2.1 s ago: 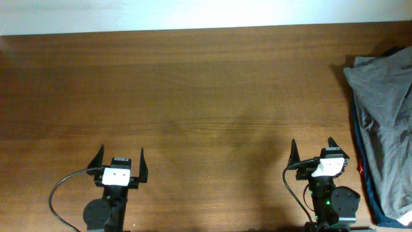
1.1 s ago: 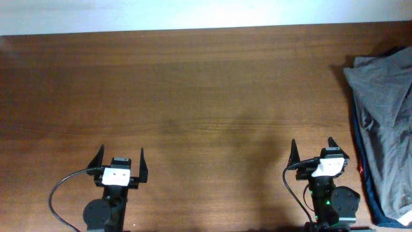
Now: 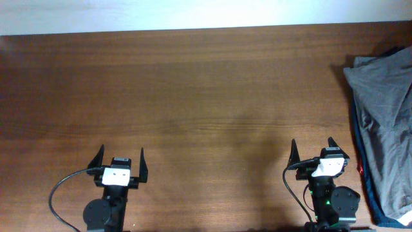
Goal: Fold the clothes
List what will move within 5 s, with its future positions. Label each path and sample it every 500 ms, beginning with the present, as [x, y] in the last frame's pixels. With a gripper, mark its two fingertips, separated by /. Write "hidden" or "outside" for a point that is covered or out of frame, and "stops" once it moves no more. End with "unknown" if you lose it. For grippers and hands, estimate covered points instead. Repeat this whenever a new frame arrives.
grey shorts: [388, 126] [388, 126] [388, 126] [388, 126] [388, 126] [388, 126] [388, 126] [388, 126] [388, 125] [386, 115] [350, 105]
robot's right gripper: [294, 140]/[329, 139] [290, 140]/[325, 136] [316, 128]/[356, 131] [347, 91]/[392, 92] [336, 73]/[371, 71] [347, 70]/[380, 72] [340, 80]/[371, 78] [345, 83]/[364, 82] [360, 80]/[360, 80] [348, 51]/[348, 51] [265, 51]/[265, 51]

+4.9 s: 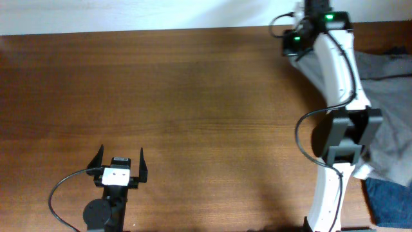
grey shorts: [370, 106] [297, 100] [236, 113] [235, 113] [234, 114] [234, 114] [230, 110] [219, 104] [212, 108] [219, 102] [222, 99]
robot's left gripper: [104, 146]/[140, 149] [104, 146]/[140, 149] [104, 146]/[140, 149] [104, 146]/[140, 149] [104, 146]/[140, 149] [104, 146]/[140, 149] [104, 146]/[140, 149] [104, 146]/[140, 149] [104, 146]/[140, 149] [104, 146]/[141, 149] [96, 140]/[135, 142]
robot's right gripper: [285, 49]/[285, 49] [207, 69]/[207, 69] [153, 108]/[154, 108] [192, 73]/[211, 66] [174, 92]/[194, 79] [178, 99]/[180, 98] [173, 77]/[173, 77] [175, 60]/[176, 60] [198, 47]/[198, 47] [221, 31]/[221, 31] [220, 31]/[221, 31]

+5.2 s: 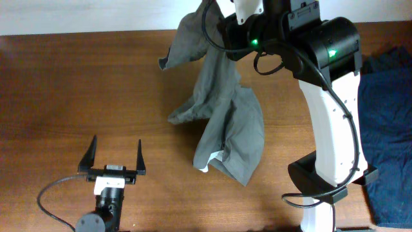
grey shorts: [222, 99] [222, 98] [223, 98] [223, 97] [223, 97] [223, 97] [223, 98] [216, 103] [200, 117] [191, 126] [188, 126]
robot's left gripper: [97, 135]/[138, 139] [102, 83]/[140, 91] [150, 112]/[161, 91] [174, 126]/[176, 99] [175, 127]/[176, 100] [176, 119]/[176, 101] [185, 125]/[187, 106] [175, 102]/[175, 100] [153, 102]/[153, 101] [131, 103]/[132, 100] [111, 104]/[112, 97]
robot's right gripper: [219, 27]/[220, 27] [218, 24]/[219, 23] [223, 22]/[224, 21] [223, 22]/[224, 21] [223, 22]/[224, 21] [224, 24]/[225, 23] [224, 27]/[225, 26] [218, 33]/[219, 33] [187, 56]/[190, 55] [142, 94]/[157, 86] [167, 84]/[192, 76]

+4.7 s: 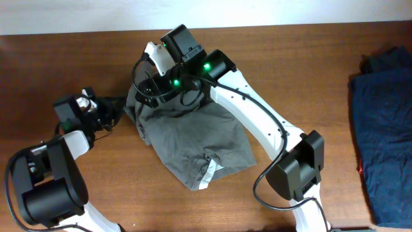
grey shorts: [190, 128] [186, 126] [186, 126] [187, 126] [187, 126] [187, 126] [187, 126] [187, 126] [186, 126] [186, 126] [203, 115]
robot's left gripper: [126, 103]/[126, 99] [116, 110]/[120, 98] [140, 102]/[155, 91] [121, 91]/[141, 81] [111, 90]/[137, 79] [110, 90]/[137, 79] [110, 90]/[137, 79] [109, 87]/[136, 76] stops
robot's right gripper: [137, 97]/[160, 84] [195, 81]/[222, 77] [223, 81]/[255, 81] [237, 87]/[271, 93] [223, 125]/[255, 131] [223, 144]/[252, 150] [238, 150]/[239, 150] [244, 136]/[267, 141] [232, 139]/[253, 141] [237, 144]/[238, 144] [265, 81]/[265, 81]

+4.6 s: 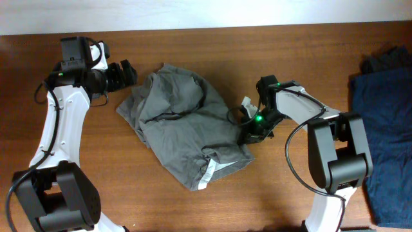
grey shorts: [185, 126] [207, 112] [229, 99] [233, 96] [233, 96] [233, 96] [233, 95] [223, 90] [229, 95] stops
robot's left gripper: [109, 85]/[136, 74] [109, 85]/[136, 74] [120, 84]/[145, 74] [164, 98]/[185, 86] [173, 110]/[190, 89] [176, 123]/[191, 99] [185, 87]/[185, 87] [172, 43]/[172, 43] [164, 66]/[190, 62] [158, 65]/[185, 61] [157, 62]/[185, 58]
robot's right gripper: [240, 143]/[240, 143] [274, 65]/[274, 65] [283, 53]/[309, 60] [278, 59]/[303, 70] [279, 59]/[303, 70] [279, 60]/[303, 70] [280, 60]/[304, 71] [281, 62]/[306, 72] [280, 79]/[306, 92] [263, 113]/[288, 126] [264, 120]/[288, 133]

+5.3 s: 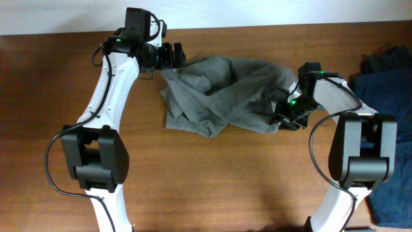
grey shorts: [229, 95] [238, 96] [248, 97] [256, 99] [256, 99] [256, 99] [256, 99] [256, 99] [258, 96] stops
robot's left gripper: [157, 62]/[185, 58] [157, 62]/[185, 58] [157, 62]/[185, 58] [156, 62]/[183, 58] [105, 75]/[126, 56] [103, 75]/[124, 55] [103, 76]/[124, 56] [103, 76]/[124, 56] [103, 77]/[125, 56] [104, 78]/[125, 58] [132, 75]/[157, 63]
robot's right gripper: [270, 124]/[277, 128] [293, 117]/[293, 117] [343, 88]/[344, 88] [311, 83]/[342, 92] [229, 107]/[257, 93] [201, 156]/[220, 128] [210, 165]/[224, 137] [214, 164]/[225, 136] [231, 132]/[231, 131] [245, 79]/[245, 79] [305, 66]/[306, 66]

